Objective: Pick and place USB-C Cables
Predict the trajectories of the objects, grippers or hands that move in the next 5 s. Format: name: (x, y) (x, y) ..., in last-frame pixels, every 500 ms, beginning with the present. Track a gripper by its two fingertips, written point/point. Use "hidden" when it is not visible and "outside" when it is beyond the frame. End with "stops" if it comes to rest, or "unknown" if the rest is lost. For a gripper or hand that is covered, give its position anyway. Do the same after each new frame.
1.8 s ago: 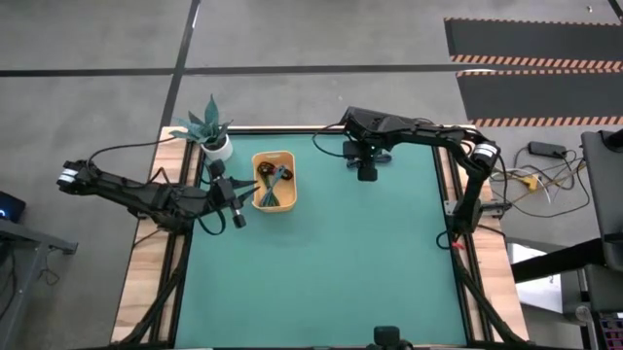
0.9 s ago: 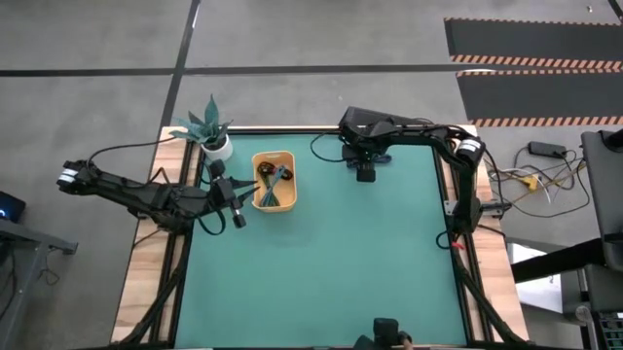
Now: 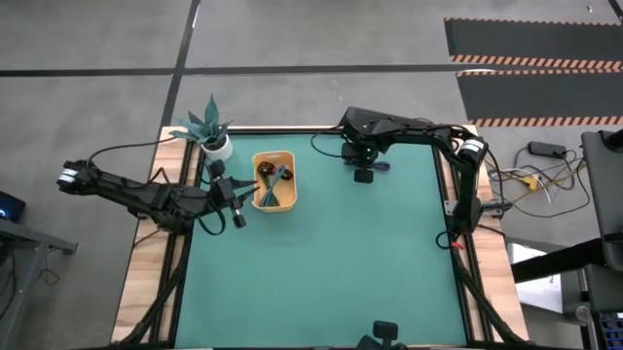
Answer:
purple coiled USB-C cable: (368, 164) (344, 162) (319, 176) (311, 184) (305, 190) (304, 191) (304, 190) (304, 190) (301, 188) (295, 183) (289, 178)
robot's left gripper: (256, 181)/(257, 185) (260, 182)/(261, 186) (265, 182)/(267, 186) (274, 184)/(276, 187) (282, 185)/(286, 196) (296, 187)/(299, 200) (300, 185)/(303, 194) (301, 189)/(302, 191) (301, 189)/(302, 191) (298, 184)/(299, 185) (287, 180)/(288, 181)
robot's right gripper: (359, 162)/(359, 162) (341, 162)/(341, 162) (317, 173)/(317, 173) (307, 181)/(307, 180) (303, 187)/(303, 186) (302, 188)/(302, 187) (302, 188)/(302, 187) (302, 188)/(302, 187) (302, 192)/(301, 184) (316, 181)/(317, 170) (343, 181)/(344, 172)

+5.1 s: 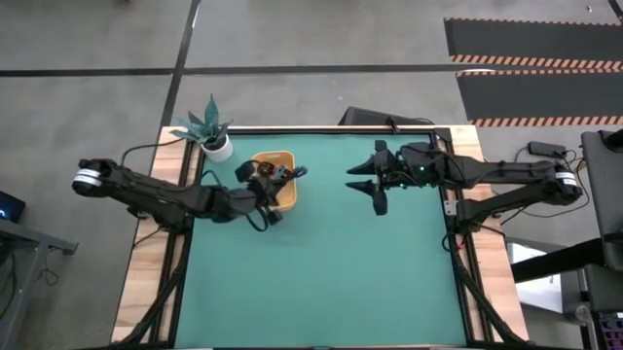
purple coiled USB-C cable: (288, 177) (276, 179) (272, 170) (277, 173) (279, 169) (280, 175) (280, 178) (281, 180) stops
robot's left gripper: (284, 180)/(285, 182) (261, 177)/(262, 178) (266, 179)/(267, 180) (275, 184)/(276, 184) (277, 179)/(279, 179) (281, 182)/(283, 182) (281, 182)/(282, 182) (281, 185)/(283, 185) stops
robot's right gripper: (346, 183)/(347, 173) (351, 189)/(352, 180) (353, 197)/(354, 188) (352, 204)/(352, 195) (355, 206)/(355, 197) stops

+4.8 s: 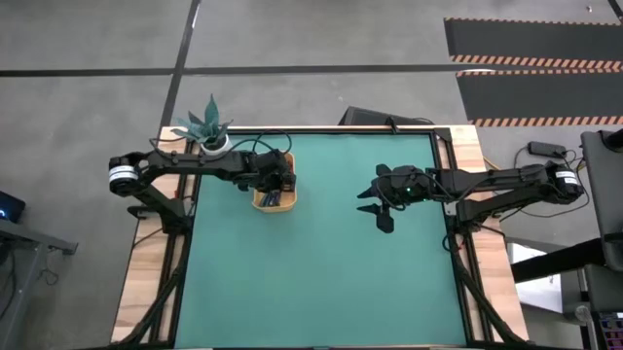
robot's left gripper: (282, 187)/(285, 187) (279, 188)/(289, 189) (280, 186)/(290, 190) (270, 182)/(275, 195) (255, 190)/(256, 200) (247, 197)/(247, 198) (235, 195)/(235, 195) (240, 201)/(240, 201) (243, 205)/(243, 205) stops
robot's right gripper: (357, 208)/(357, 199) (357, 208)/(357, 199) (356, 207)/(356, 198) (362, 204)/(361, 194) (374, 204)/(373, 194) (383, 203)/(382, 197) (396, 199)/(396, 196) (399, 210)/(399, 208) stops

